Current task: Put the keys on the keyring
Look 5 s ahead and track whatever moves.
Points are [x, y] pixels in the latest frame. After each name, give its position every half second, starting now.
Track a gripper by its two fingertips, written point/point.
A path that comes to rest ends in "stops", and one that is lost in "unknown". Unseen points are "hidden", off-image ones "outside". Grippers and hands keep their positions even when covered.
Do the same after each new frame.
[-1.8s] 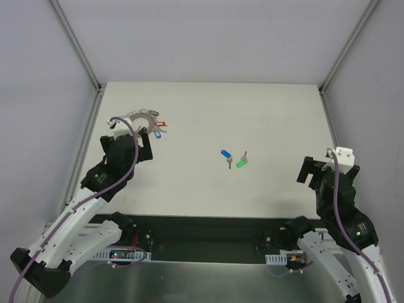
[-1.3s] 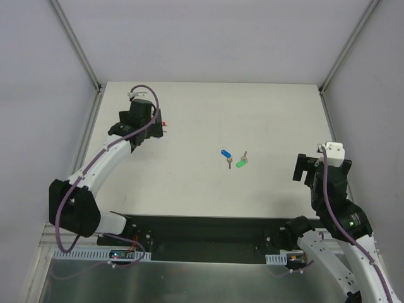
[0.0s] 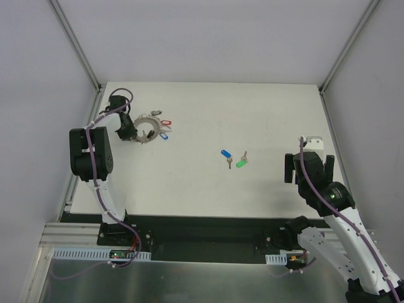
large metal keyring with tagged keys: [148, 128] [157, 142] [166, 153] [170, 153] [174, 153] stops
robot's left gripper: [132, 138]/[136, 137] [155, 169]/[162, 165] [142, 156]/[156, 154] [154, 165]/[167, 165] [176, 169]/[189, 170] [158, 159]/[178, 157] [152, 166]/[161, 164] [162, 169]/[166, 168] [167, 168]/[172, 167] [172, 160]/[177, 159] [174, 161]/[179, 161]
robot's right gripper: [294, 171]/[321, 172] [293, 172]/[320, 172] [283, 172]/[309, 171] [278, 172]/[303, 170] [273, 173]/[297, 169] [268, 170]/[291, 162] [256, 167]/[276, 158] [252, 169]/[271, 162] [251, 170]/[270, 163] stops

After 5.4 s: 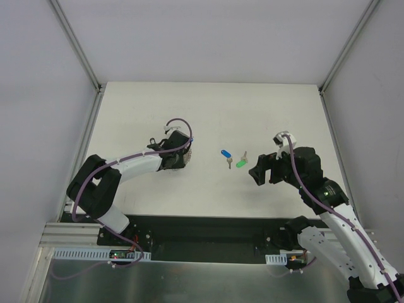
large metal keyring with tagged keys: [175, 153] [175, 153] [175, 153] [175, 153] [175, 153] [176, 150] [171, 159] [166, 173] [178, 166] [181, 169] [184, 168]
robot's left gripper: [177, 163]/[182, 163] [178, 164]/[181, 164] [178, 163]/[179, 163] [178, 163]/[180, 164] [178, 165]/[179, 165] [176, 157]/[177, 157] [162, 150]/[163, 150] [164, 156]/[164, 156] [175, 153]/[175, 154] [180, 157]/[180, 157] [183, 152]/[183, 153]
robot's right gripper: [250, 171]/[268, 164] [249, 172]/[268, 165] [249, 172]/[268, 165] [249, 173]/[267, 165] [249, 173]/[268, 166] [247, 175]/[265, 167] [228, 168]/[244, 156] [210, 166]/[223, 153] [198, 157]/[205, 147] [184, 166]/[190, 159] [191, 162]/[195, 158]

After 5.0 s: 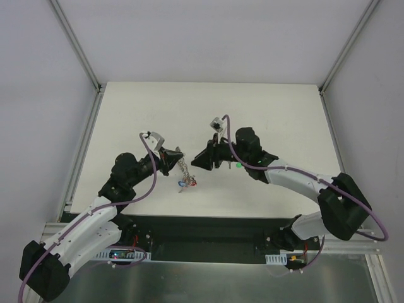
large metal keyring with tagged keys: [184, 167] [191, 168] [194, 167] [195, 168] [195, 169] [199, 173] [203, 175] [205, 176] [210, 169] [209, 166] [208, 165]
robot's left gripper: [182, 152]/[183, 153] [190, 154]/[191, 154] [193, 152]/[193, 152] [194, 152]/[194, 152] [194, 152]/[194, 153] [171, 145]/[184, 161] [181, 152]/[193, 167] [200, 155]/[206, 171] [202, 169]/[202, 184] [200, 158]/[208, 169] [210, 173]/[213, 184]
robot's right gripper: [191, 163]/[194, 158] [198, 154]/[200, 149] [198, 156]/[198, 152] [195, 156]/[195, 154] [195, 156]/[195, 156] [199, 160]/[199, 160] [215, 162]/[215, 162] [210, 162]/[210, 162] [211, 155]/[211, 155] [210, 154]/[210, 154] [210, 151]/[210, 151]

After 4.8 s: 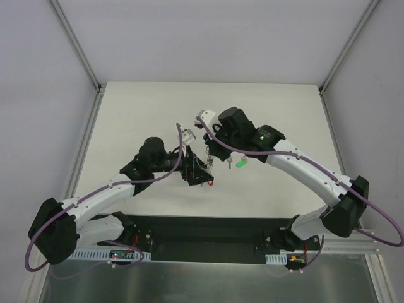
large metal keyring with tagged keys: [209, 164] [206, 167] [202, 171] [201, 172] [202, 173] [201, 174] [200, 176] [199, 172] [194, 162] [189, 156] [186, 154]
robot's left gripper: [208, 166]/[214, 177] [198, 170]/[202, 179] [187, 156]/[193, 168] [196, 155]/[197, 167] [198, 157]/[199, 162] [199, 160]/[200, 162] [200, 161]/[200, 163] [199, 160]/[200, 160] [190, 147]/[191, 147] [185, 141]/[185, 142] [183, 140]/[184, 141]
robot's right gripper: [210, 152]/[210, 152] [206, 151]/[206, 151] [204, 159]/[204, 159] [203, 161]/[203, 161] [202, 163]/[202, 163] [202, 163]/[202, 163] [202, 163]/[202, 163] [200, 168]/[206, 152] [226, 151]/[244, 139] [235, 159]/[254, 151] [242, 157]/[259, 155]

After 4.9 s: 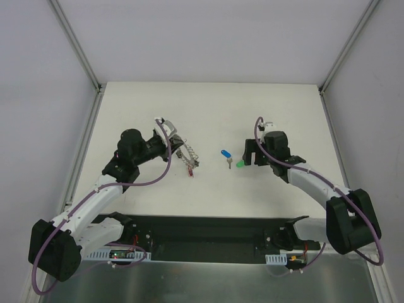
large metal keyring with tagged keys: [186, 153] [186, 156] [186, 156] [186, 156] [186, 156] [189, 158] [193, 159] [189, 151] [189, 151] [190, 153] [193, 159]
key with green tag: [242, 160] [242, 160] [243, 160] [243, 160] [243, 160] [242, 157] [233, 145] [211, 120] [204, 126] [203, 133] [204, 142]
robot's left gripper: [184, 140]/[184, 141] [183, 142]/[184, 142] [183, 142]/[184, 142] [183, 142]/[184, 142] [184, 142]/[184, 143] [186, 145]/[187, 145] [192, 148]/[192, 148] [187, 136]/[188, 137] [185, 137]/[185, 138] [187, 140]/[188, 140] [191, 145]/[191, 145]
robot's right gripper: [243, 157]/[261, 155] [242, 157]/[252, 156] [244, 157]/[249, 157] [245, 158]/[248, 158] [246, 159]/[247, 159] [246, 158]/[246, 158] [235, 141]/[235, 141] [210, 110]/[210, 110] [208, 118]/[208, 118] [201, 132]/[201, 132] [204, 141]/[204, 141]

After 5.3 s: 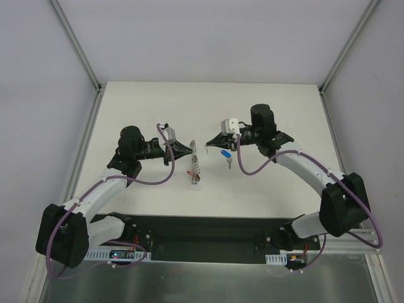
robot's right gripper: [207, 144]/[207, 144] [205, 147]/[205, 147] [203, 148]/[203, 148] [202, 149]/[202, 149] [201, 149]/[201, 149] [201, 149]/[201, 149] [201, 148]/[201, 148] [201, 148]/[201, 148] [200, 147]/[200, 147] [198, 144]/[198, 144] [196, 142]/[196, 142]

